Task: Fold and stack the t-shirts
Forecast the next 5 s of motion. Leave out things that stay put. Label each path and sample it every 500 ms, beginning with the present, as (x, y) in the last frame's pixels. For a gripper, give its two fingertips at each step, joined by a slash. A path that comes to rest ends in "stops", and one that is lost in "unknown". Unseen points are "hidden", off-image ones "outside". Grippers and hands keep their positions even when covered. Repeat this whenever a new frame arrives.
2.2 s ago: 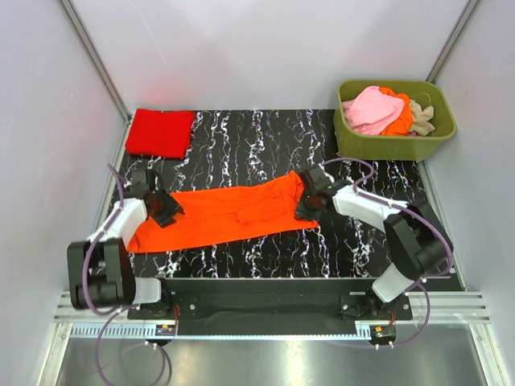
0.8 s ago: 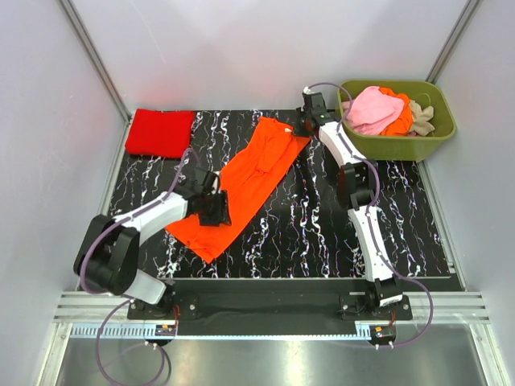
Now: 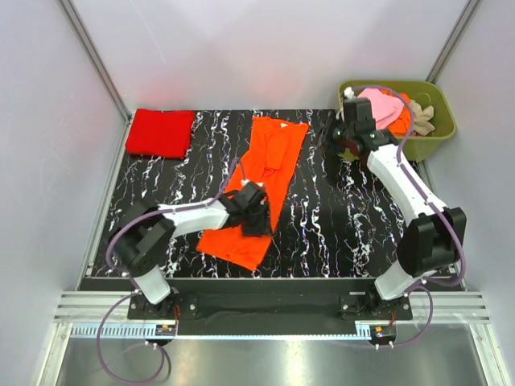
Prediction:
orange t-shirt: (253, 194) (262, 196) (265, 198) (267, 199) (269, 199) (273, 199) (270, 202) (268, 204) (268, 205) (268, 205) (269, 199)
robot's left gripper: (261, 236)/(272, 235) (254, 201)/(264, 200) (229, 242)/(235, 242) (238, 247)/(243, 246) (239, 248)/(244, 247) (250, 252)/(254, 251) (245, 255)/(251, 254) (244, 234)/(257, 233) (257, 172)/(257, 172) (249, 162)/(251, 161) (246, 148)/(248, 147)
robot's right gripper: (312, 144)/(316, 146) (310, 180)/(315, 182) (295, 183)/(297, 184) (278, 156)/(278, 156) (249, 152)/(249, 152) (249, 146)/(249, 146) (246, 138)/(246, 138) (242, 124)/(243, 124) (299, 126)/(299, 126) (292, 150)/(292, 150) (291, 141)/(291, 141)

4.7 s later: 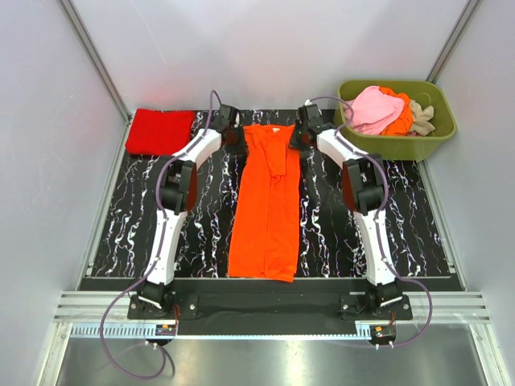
orange t-shirt: (268, 204) (270, 195) stops
robot's left gripper: (246, 153)/(248, 153) (242, 142)/(245, 140) (230, 134)/(234, 132) (278, 177)/(281, 177) (291, 210)/(293, 210) stops
robot's right gripper: (290, 147)/(290, 147) (290, 133)/(290, 133) (293, 126)/(297, 127) (311, 188)/(311, 188) (299, 233)/(299, 233) (293, 248)/(293, 248) (304, 263)/(304, 263) (305, 246)/(305, 246) (304, 250)/(304, 250) (306, 262)/(306, 262) (306, 270)/(309, 271)

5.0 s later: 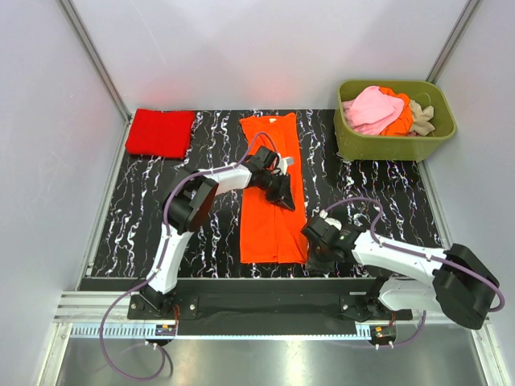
robot's left gripper: (292, 209)/(294, 209) (292, 209)/(294, 209) (292, 209)/(294, 209) (292, 209)/(294, 208) (291, 208)/(294, 208) (283, 201)/(291, 200) (246, 231)/(256, 230) (235, 250)/(245, 248) (240, 254)/(249, 253) (244, 263)/(244, 263) (247, 265)/(247, 265)
robot's right gripper: (307, 269)/(310, 270) (311, 258)/(311, 258) (311, 260)/(312, 260) (304, 259)/(307, 260) (306, 260)/(307, 261) (309, 253)/(315, 256) (304, 250)/(311, 252) (303, 257)/(309, 259) (304, 260)/(304, 260) stops

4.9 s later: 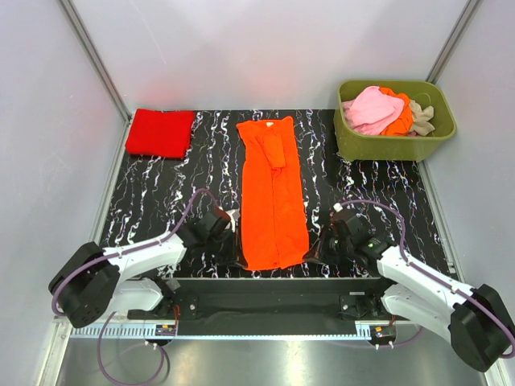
orange t-shirt: (272, 195) (271, 185) (270, 172) (270, 167) stops
robot's left gripper: (247, 265)/(247, 265) (253, 241)/(253, 241) (251, 192)/(251, 192) (250, 173)/(250, 173) (243, 159)/(248, 157) (250, 180)/(253, 179) (246, 177)/(248, 176) (244, 175)/(247, 174) (239, 172)/(247, 170) (237, 178)/(246, 176) (227, 195)/(237, 193)
robot's right gripper: (304, 258)/(304, 258) (299, 237)/(299, 237) (295, 192)/(295, 192) (291, 170)/(291, 170) (293, 161)/(295, 162) (297, 173)/(297, 173) (294, 175)/(294, 175) (299, 165)/(299, 165) (298, 171)/(304, 172) (295, 168)/(301, 167) (299, 192)/(307, 194)

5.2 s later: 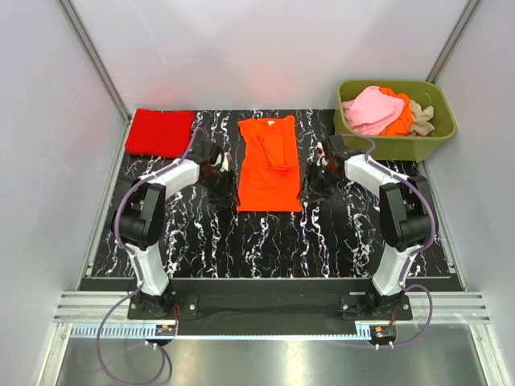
orange t-shirt: (269, 165) (269, 167) (267, 179) (266, 187) stops
robot's left gripper: (229, 206)/(240, 204) (241, 210)/(241, 210) (236, 234)/(238, 234) (229, 198)/(237, 197) (235, 194)/(243, 193) (237, 190)/(245, 189) (235, 190)/(245, 189) (234, 193)/(244, 192) (242, 193)/(242, 193) (243, 190)/(243, 190) (241, 184)/(241, 184)
robot's right gripper: (298, 198)/(307, 201) (297, 206)/(301, 208) (297, 231)/(297, 231) (295, 202)/(302, 201) (290, 190)/(295, 184) (285, 194)/(287, 185) (284, 199)/(285, 190) (285, 201)/(285, 194) (284, 194)/(284, 194) (285, 191)/(285, 191) (286, 186)/(286, 186)

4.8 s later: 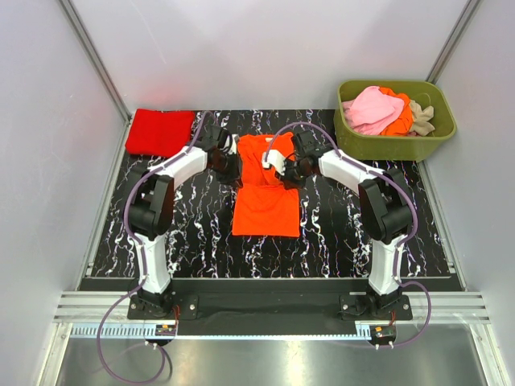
robot's left gripper: (242, 186)/(242, 186) (239, 177)/(239, 177) (235, 166)/(239, 165) (223, 183)/(233, 182) (226, 222)/(235, 218) (227, 222)/(235, 219) (232, 222)/(236, 221) (236, 221)/(236, 221) (245, 238)/(245, 238) (240, 208)/(240, 208) (226, 164)/(226, 164)
robot's right gripper: (286, 188)/(286, 188) (286, 179)/(286, 179) (287, 175)/(290, 169) (287, 153)/(295, 151) (296, 218)/(305, 224) (289, 219)/(297, 227) (292, 221)/(299, 228) (300, 225)/(300, 225) (314, 232)/(314, 232) (308, 189)/(308, 189) (288, 140)/(288, 140)

